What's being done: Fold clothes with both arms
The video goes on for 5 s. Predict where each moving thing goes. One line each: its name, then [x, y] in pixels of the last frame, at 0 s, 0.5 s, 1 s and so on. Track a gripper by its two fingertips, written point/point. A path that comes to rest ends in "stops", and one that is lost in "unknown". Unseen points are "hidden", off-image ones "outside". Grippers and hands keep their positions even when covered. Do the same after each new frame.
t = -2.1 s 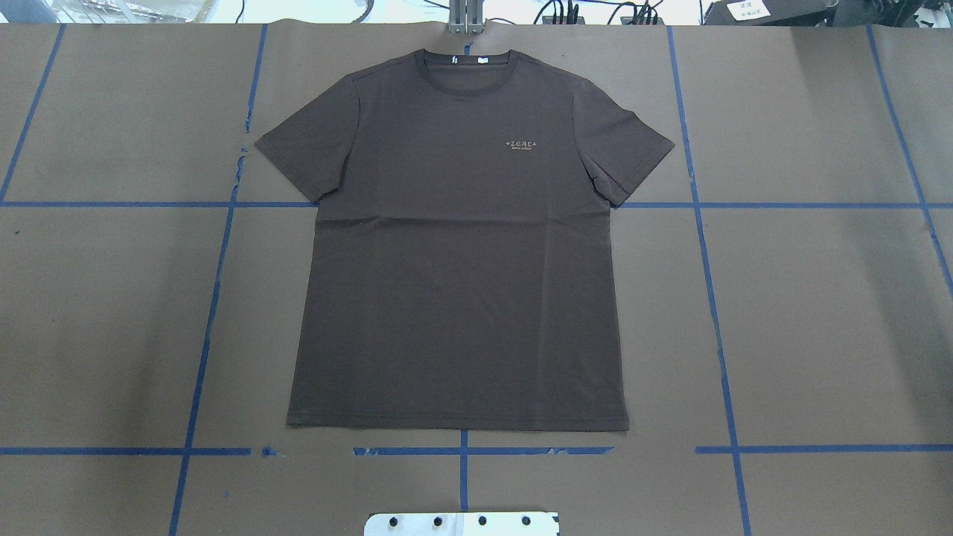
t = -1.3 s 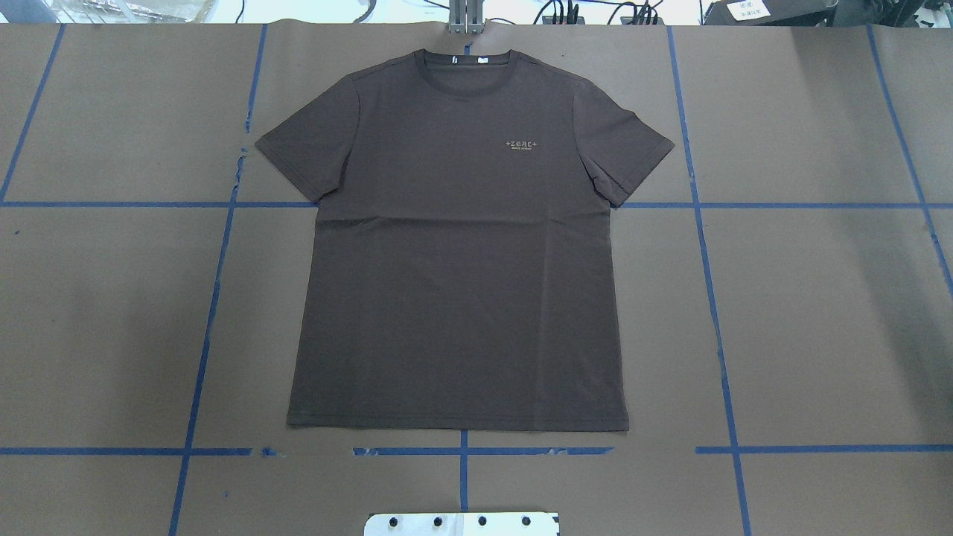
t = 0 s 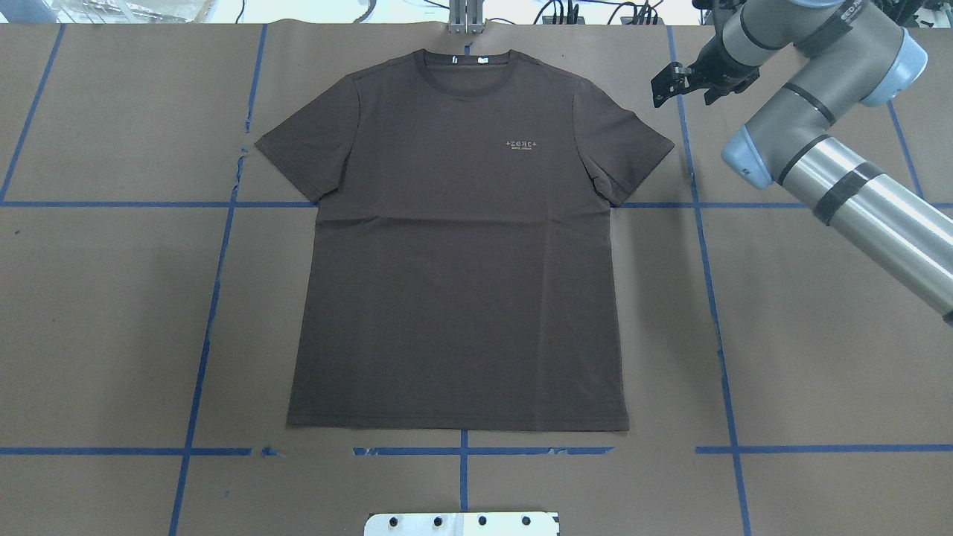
robot's left gripper: outside outside outside outside outside outside outside outside outside [56, 71]/[110, 75] [195, 96]/[246, 90]
robot's right gripper: [657, 104]/[704, 102] [641, 132]/[687, 127] [645, 145]/[690, 140] [649, 146]/[683, 143] [659, 142]/[662, 142] [629, 118]/[630, 118] [564, 94]/[565, 94] [522, 108]/[529, 106] [500, 110]/[544, 105] [574, 95]/[629, 103] [674, 141]/[734, 149]

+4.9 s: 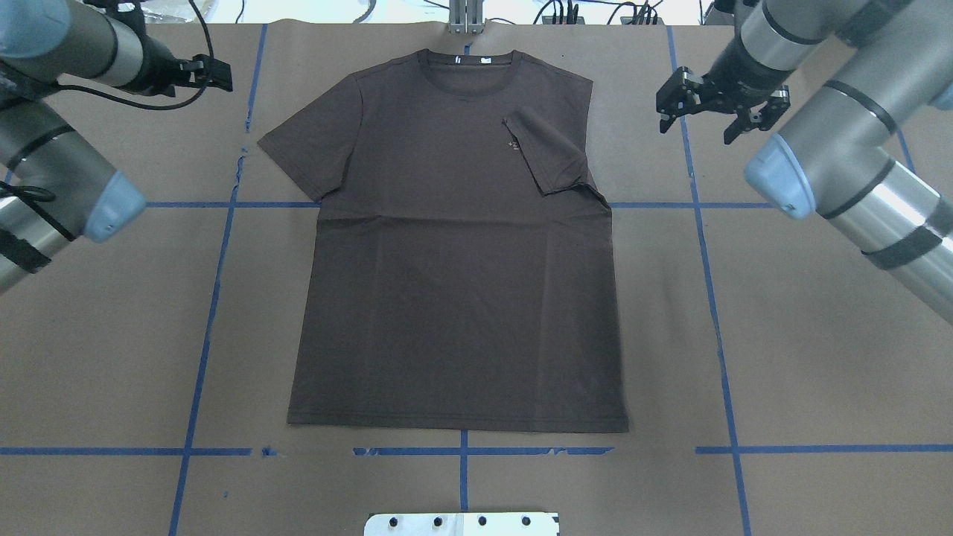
robot's left gripper: [179, 92]/[232, 87] [230, 118]/[278, 110] [241, 137]/[288, 130] [240, 139]/[287, 133] [250, 138]/[284, 133] [257, 138]/[279, 135] [267, 135]/[273, 135] [284, 126]/[284, 126] [346, 106]/[347, 106] [411, 137]/[411, 137] [429, 138]/[430, 137]
robot's right gripper: [664, 132]/[723, 141] [692, 164]/[753, 168] [688, 168]/[750, 172] [686, 166]/[748, 172] [688, 166]/[749, 172] stops

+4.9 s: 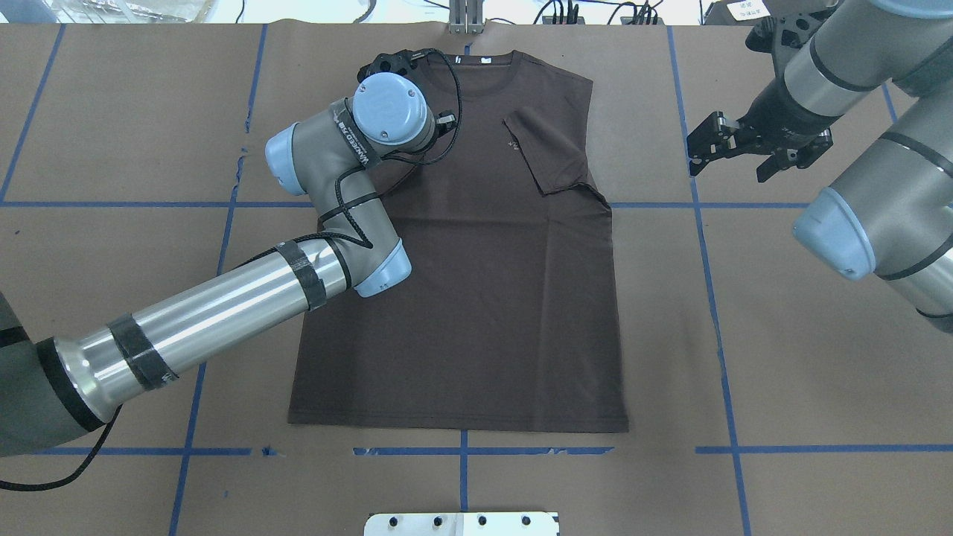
robot's left gripper: [426, 139]/[427, 138] [432, 137]/[435, 136] [419, 154]/[464, 139] [367, 186]/[421, 178] [337, 191]/[395, 185] [342, 188]/[401, 182] [345, 186]/[405, 180] [344, 186]/[403, 180] [342, 185]/[402, 180] [342, 185]/[401, 179] [338, 206]/[396, 195]
robot's right gripper: [693, 171]/[755, 176] [692, 170]/[754, 176] [690, 183]/[752, 188] [657, 259]/[721, 266] [612, 358]/[673, 369] [598, 399]/[656, 410] [587, 417]/[644, 427] [592, 418]/[645, 427] [607, 421]/[627, 425] [611, 421]/[612, 421] [606, 404]/[607, 405]

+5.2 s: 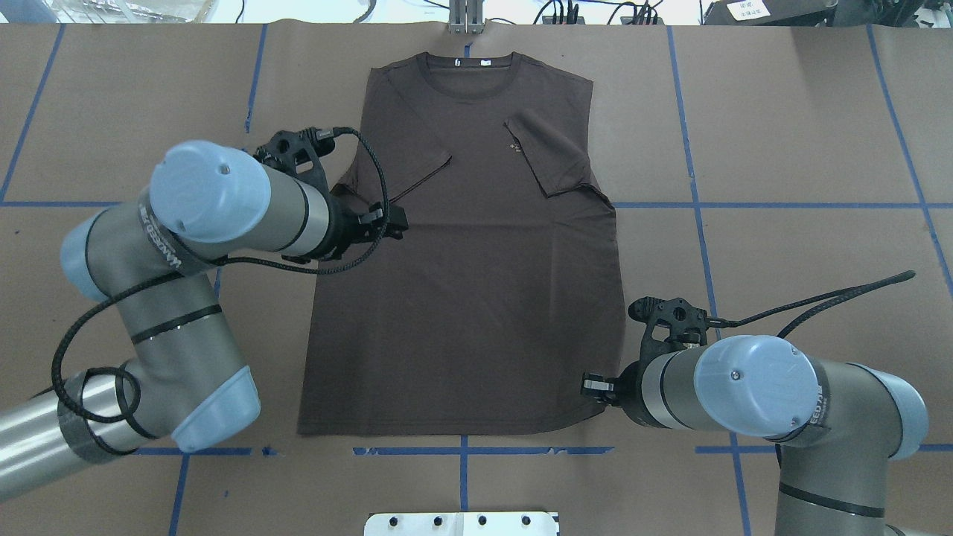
robot's left gripper: [342, 252]/[398, 234] [318, 370]/[370, 344] [282, 433]/[336, 402] [293, 461]/[347, 430] [295, 448]/[348, 416] [291, 443]/[345, 412] [287, 437]/[340, 406] [290, 435]/[336, 408] [308, 426]/[324, 416] [315, 421]/[318, 419] [311, 426]/[313, 425]
robot's right gripper: [603, 397]/[605, 397] [602, 386]/[603, 386] [600, 381]/[601, 382] [600, 377]/[602, 377] [600, 375]/[601, 375] [600, 374]/[602, 374] [601, 375]/[602, 375] [602, 374]/[603, 374] [603, 371]/[604, 371] [606, 369]/[607, 369] [614, 384]/[615, 385]

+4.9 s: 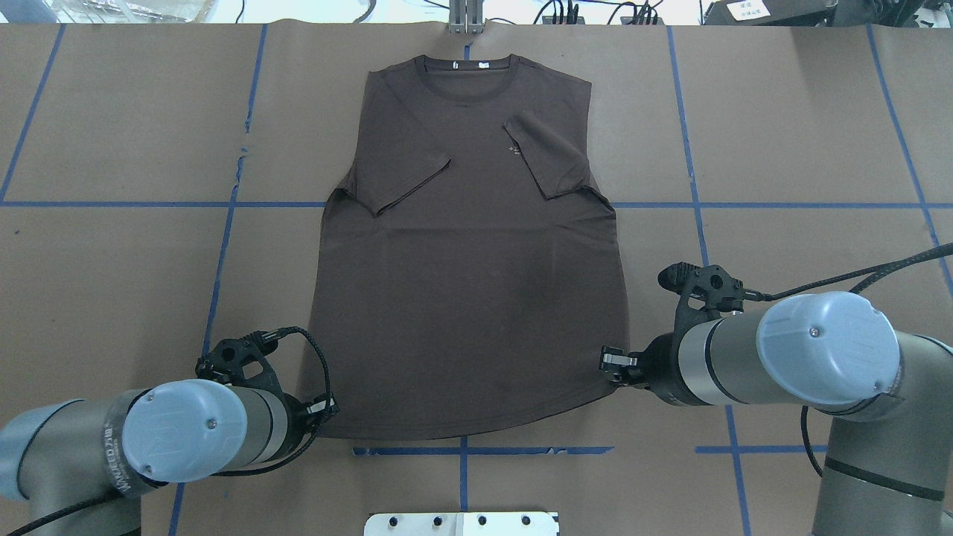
dark brown T-shirt: [468, 255] [474, 312] [476, 332] [473, 285] [472, 249] [472, 233] [472, 224] [472, 217] stops
robot's left gripper: [312, 424]/[313, 423] [307, 469]/[309, 468] [311, 496]/[313, 495] [315, 393]/[316, 392] [293, 281]/[295, 281] [302, 207]/[304, 207] [319, 164]/[321, 164] [329, 138]/[330, 138] [334, 131]/[335, 130] [337, 129]/[340, 129] [323, 121]/[361, 115]
robot's right gripper: [614, 378]/[615, 378] [631, 463]/[632, 464] [639, 466]/[640, 467] [615, 351]/[617, 351] [618, 237]/[619, 238] [617, 171]/[618, 171] [613, 143]/[614, 143] [600, 126]/[601, 127] [604, 120]/[605, 120] [601, 116]/[603, 116] [584, 112]/[624, 117]

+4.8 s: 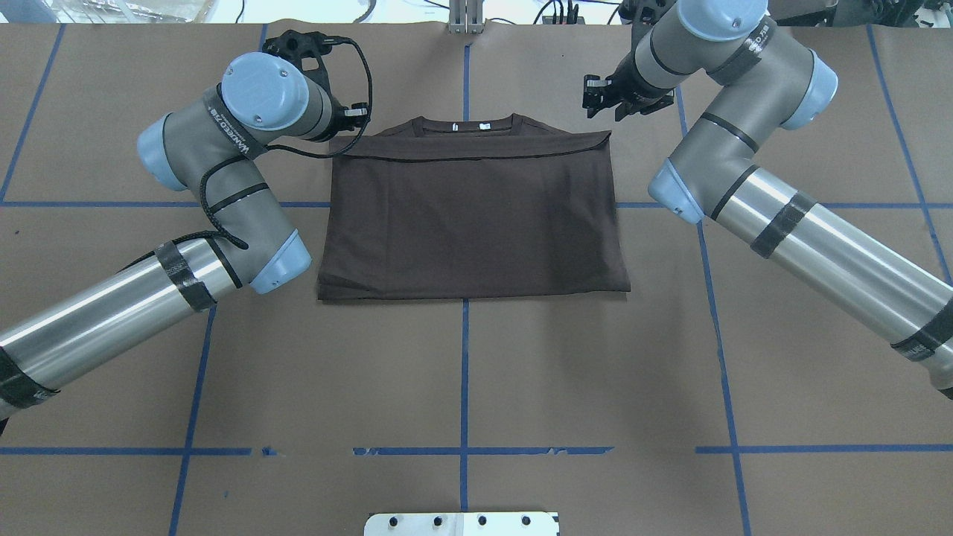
dark brown T-shirt: [472, 210] [472, 210] [472, 210] [472, 210] [472, 210] [478, 221] [521, 288] [554, 348] [557, 357] stops
robot's left gripper: [332, 127]/[350, 124] [303, 120]/[354, 112] [288, 123]/[339, 115] [279, 131]/[329, 123] [280, 132]/[330, 123] [281, 132]/[332, 123] [286, 133]/[336, 125] [302, 156]/[351, 144] [353, 253]/[399, 228] [372, 342]/[416, 311] [372, 359]/[414, 330]
robot's right gripper: [591, 114]/[614, 116] [580, 117]/[629, 122] [588, 194]/[637, 199] [591, 252]/[639, 259] [587, 270]/[625, 276] [608, 285]/[610, 285] [636, 387]/[638, 387] [659, 500]/[676, 498] [634, 430]/[688, 428] [632, 359]/[687, 362] [634, 351]/[688, 355]

